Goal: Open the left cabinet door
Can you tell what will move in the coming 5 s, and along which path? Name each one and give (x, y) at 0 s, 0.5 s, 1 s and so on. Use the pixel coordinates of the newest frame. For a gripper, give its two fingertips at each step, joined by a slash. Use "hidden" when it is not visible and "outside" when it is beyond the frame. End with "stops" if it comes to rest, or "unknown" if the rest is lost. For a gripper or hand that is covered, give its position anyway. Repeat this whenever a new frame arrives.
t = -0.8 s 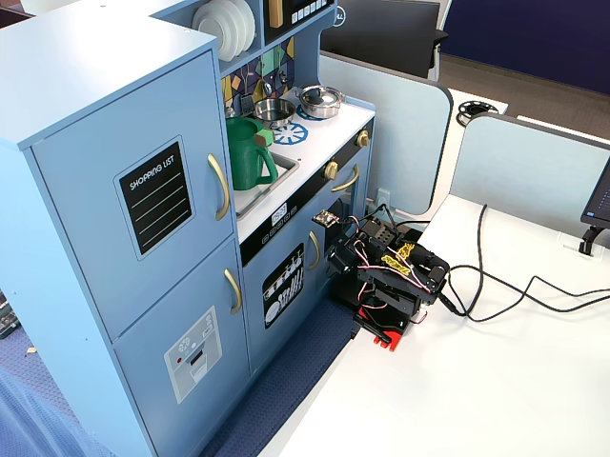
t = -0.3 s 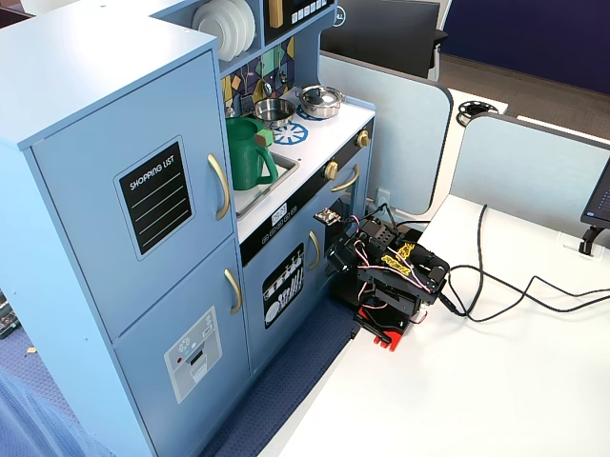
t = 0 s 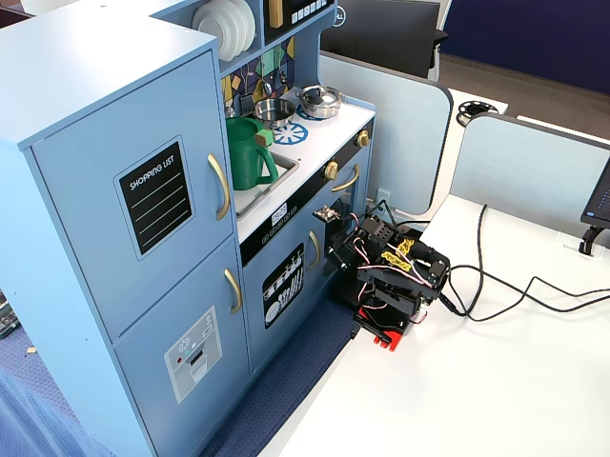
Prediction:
blue cabinet door with shopping list: (150, 193) (150, 193) (150, 193) (150, 193) (150, 193) (155, 196) (165, 202) (170, 205) (169, 204) (179, 216) (183, 224)
black robot gripper: (322, 269)/(324, 272) (283, 232)/(285, 235) (263, 189)/(263, 192) (252, 194)/(252, 209) (236, 192)/(235, 214) (226, 200)/(227, 224) (233, 214)/(238, 240) (259, 205)/(262, 230) (270, 177)/(267, 197) (261, 209)/(263, 234) (252, 210)/(255, 235)

